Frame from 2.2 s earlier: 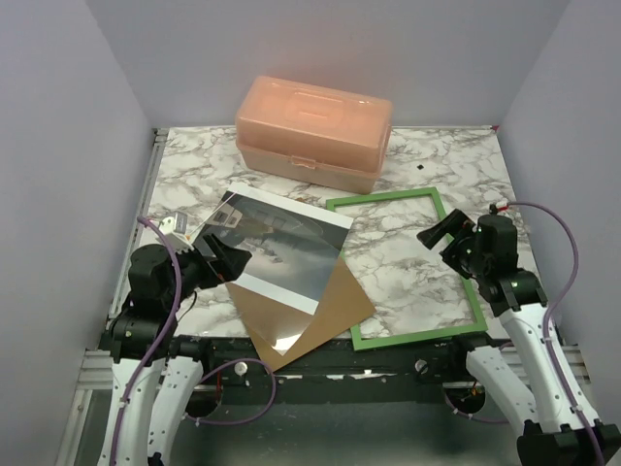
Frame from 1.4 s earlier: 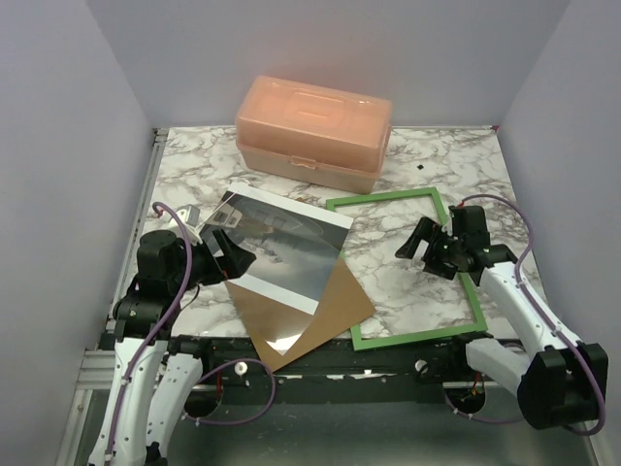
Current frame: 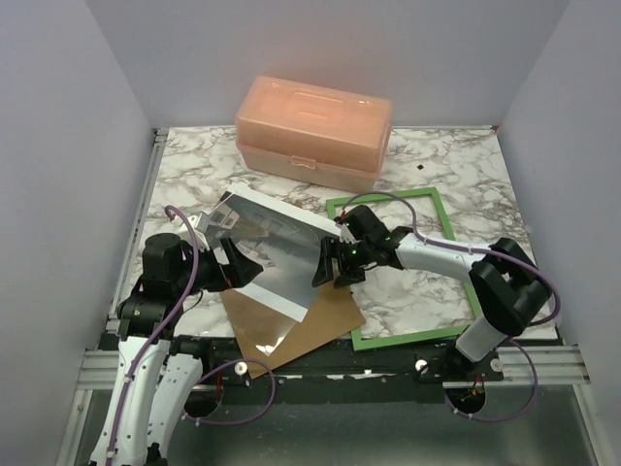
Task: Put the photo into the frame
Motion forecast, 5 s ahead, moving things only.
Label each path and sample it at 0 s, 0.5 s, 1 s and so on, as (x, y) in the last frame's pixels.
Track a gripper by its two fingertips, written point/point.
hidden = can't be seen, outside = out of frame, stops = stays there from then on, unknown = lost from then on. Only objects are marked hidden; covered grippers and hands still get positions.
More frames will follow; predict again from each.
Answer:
green and wood picture frame: (400, 263) (400, 263) (400, 263) (400, 263) (400, 263) (400, 263) (404, 265) (416, 268) (427, 259) (392, 262) (391, 265)
photo with white borders: (265, 247) (262, 246) (258, 246) (255, 246) (247, 247) stops
brown backing board: (280, 290) (278, 290) (275, 290) (272, 290) (265, 290) stops
clear plastic pane: (257, 264) (254, 264) (251, 263) (248, 263) (243, 262) stops
robot's right gripper: (315, 282)/(336, 284) (337, 276)/(363, 279) (342, 297)/(360, 302) (335, 286)/(346, 289) (324, 275)/(341, 278) (329, 260)/(347, 262) (341, 262)/(346, 263) (360, 261)/(365, 261) (364, 252)/(369, 252) (333, 265)/(342, 264) (324, 263)/(356, 258)

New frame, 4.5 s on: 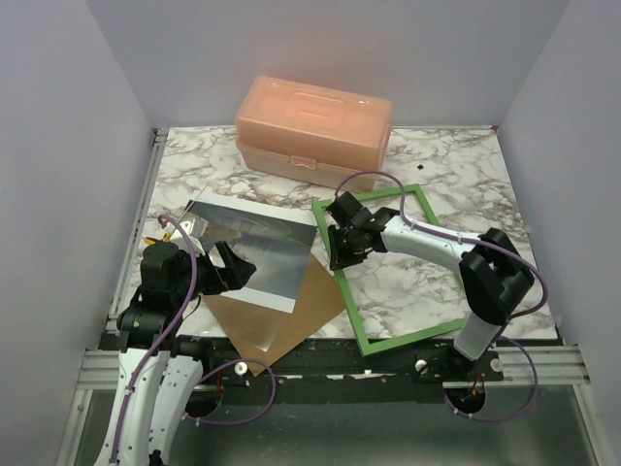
green and wood picture frame: (392, 262) (391, 265) (389, 268) (387, 269) (375, 260) (352, 254) (336, 246) (325, 238) (318, 228) (307, 221) (296, 222)
robot's left gripper: (226, 269)/(254, 266) (227, 269)/(255, 266) (226, 269)/(254, 266) (226, 269)/(254, 266) (231, 268)/(258, 266) (260, 257)/(277, 254) (292, 248)/(300, 244) (303, 244)/(306, 241) (313, 232)/(315, 229) (312, 213)/(314, 212) (308, 223)/(312, 222)
robot's right gripper: (334, 265)/(341, 264) (324, 262)/(356, 258) (324, 278)/(340, 274) (328, 273)/(334, 272) (316, 256)/(323, 255) (304, 244)/(310, 245) (287, 209)/(292, 211) (289, 201)/(293, 204) (295, 189)/(306, 198) (315, 161)/(337, 176) (310, 174)/(332, 191)

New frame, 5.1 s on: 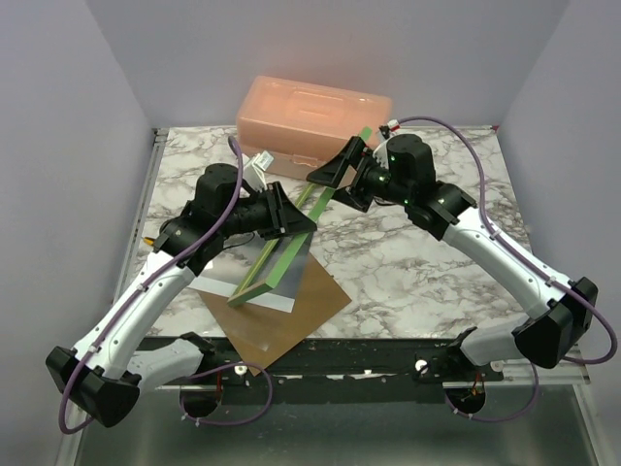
green and wood picture frame: (297, 222) (302, 226) (304, 230) (307, 234) (307, 241) (316, 245) (323, 248) (325, 250) (326, 255) (337, 261) (358, 262)
robot's left gripper: (311, 226)/(315, 224) (322, 233)/(326, 232) (305, 230)/(326, 228) (259, 245)/(286, 241) (242, 268)/(267, 265) (236, 266)/(261, 263) (238, 261)/(261, 258) (261, 265)/(268, 264) (262, 275)/(268, 274) (271, 285)/(277, 284) (300, 281)/(306, 280)
robot's right gripper: (310, 176)/(331, 194) (315, 194)/(330, 207) (332, 207)/(339, 213) (342, 219)/(350, 223) (358, 245)/(367, 248) (370, 256)/(378, 259) (378, 262)/(386, 265) (381, 262)/(389, 265) (376, 256)/(405, 263) (377, 246)/(409, 253) (378, 241)/(410, 249)

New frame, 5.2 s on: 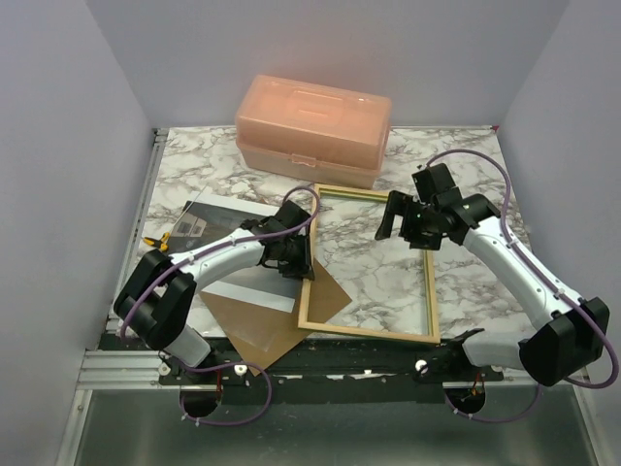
green and wood picture frame: (368, 260) (392, 259) (408, 258) (411, 259) (413, 259) (412, 259) (410, 258) stops
robot's left gripper: (308, 278)/(313, 277) (332, 281)/(338, 280) (349, 283)/(355, 282) (347, 281)/(373, 276) (322, 261)/(348, 253) (279, 243)/(303, 235) (255, 232)/(282, 231) (257, 237)/(283, 235) (260, 252)/(286, 249) (264, 279)/(290, 271) (256, 290)/(283, 282)
robot's right gripper: (378, 236)/(411, 245) (378, 229)/(410, 239) (378, 230)/(410, 240) (374, 236)/(406, 246) (367, 236)/(397, 246) (355, 252)/(384, 262) (337, 263)/(364, 272) (325, 262)/(353, 271) (323, 259)/(351, 268) (315, 239)/(342, 246) (300, 239)/(323, 247)

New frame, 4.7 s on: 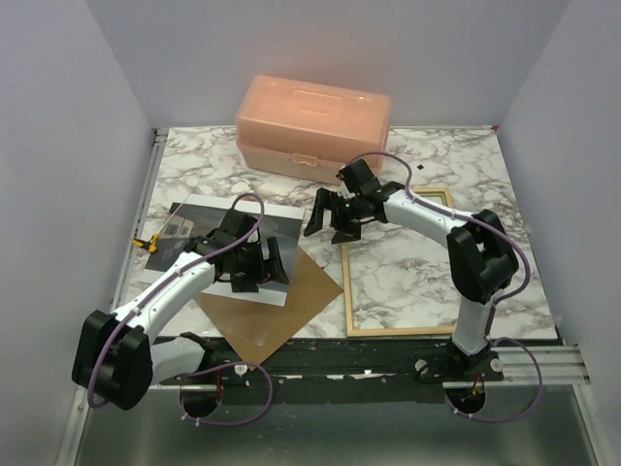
clear plastic pane: (230, 261) (230, 261) (229, 260) (229, 259) (227, 259) (226, 261) (248, 261) (301, 262) (331, 268) stops
robot's left gripper: (261, 288)/(287, 280) (255, 280)/(282, 273) (255, 260)/(280, 257) (255, 260)/(281, 258) (256, 264)/(281, 260) (255, 263)/(280, 261) (255, 263)/(280, 261) (259, 263)/(283, 260) (262, 263)/(286, 260) (258, 281)/(283, 274) (258, 306)/(282, 294)
robot's right gripper: (306, 234)/(331, 242) (295, 238)/(317, 247) (287, 238)/(301, 245) (286, 238)/(296, 247) (276, 241)/(282, 248) (275, 250)/(275, 250) (297, 242)/(298, 242) (355, 242)/(356, 242) (374, 258)/(396, 273) (366, 238)/(391, 247) (346, 229)/(368, 235)

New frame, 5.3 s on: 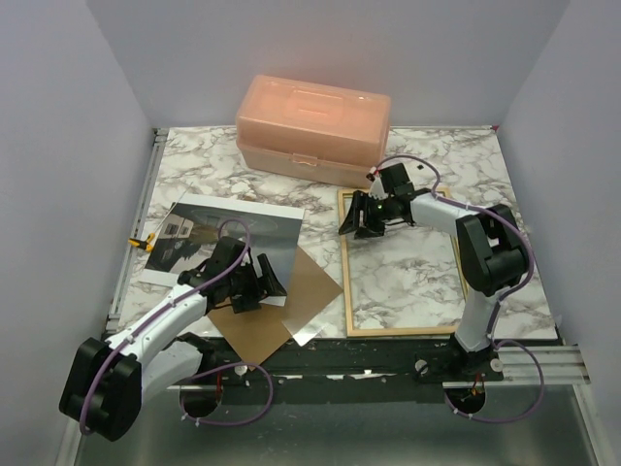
clear plastic pane: (332, 269) (328, 274) (328, 282) (329, 282) (329, 282) (329, 282) (329, 281) (330, 277) (334, 257) (344, 192) (355, 148)
robot's left gripper: (262, 304)/(285, 292) (263, 304)/(286, 292) (265, 303)/(287, 291) (269, 299)/(290, 288) (268, 299)/(290, 288) (268, 299)/(290, 288) (269, 299)/(290, 288) (269, 299)/(290, 288) (268, 299)/(290, 289) (270, 279)/(292, 270) (300, 274)/(324, 268)
robot's right gripper: (340, 232)/(354, 236) (353, 246)/(354, 247) (367, 268)/(367, 268) (369, 273)/(389, 284) (381, 248)/(399, 259) (371, 264)/(379, 273) (367, 263)/(370, 270) (358, 264)/(360, 267) (361, 249)/(362, 249) (377, 199)/(377, 199) (429, 140)/(429, 140)

